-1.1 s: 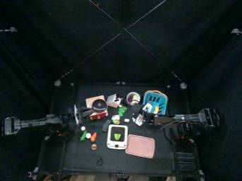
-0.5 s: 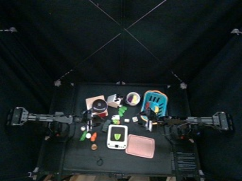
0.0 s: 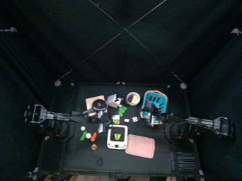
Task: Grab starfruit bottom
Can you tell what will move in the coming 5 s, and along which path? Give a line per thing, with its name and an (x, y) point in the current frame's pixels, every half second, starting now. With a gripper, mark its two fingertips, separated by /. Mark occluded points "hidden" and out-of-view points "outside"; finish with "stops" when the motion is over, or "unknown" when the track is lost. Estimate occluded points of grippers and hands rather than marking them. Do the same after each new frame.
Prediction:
robot's left gripper: (113, 120)/(113, 129) (116, 117)/(115, 125) (116, 115)/(114, 124) (118, 117)/(116, 125) (120, 119)/(116, 125) (121, 121)/(116, 126) (122, 122)/(117, 128) (120, 122)/(118, 130) (119, 119)/(119, 128) (118, 118)/(119, 126) (118, 119)/(119, 126)

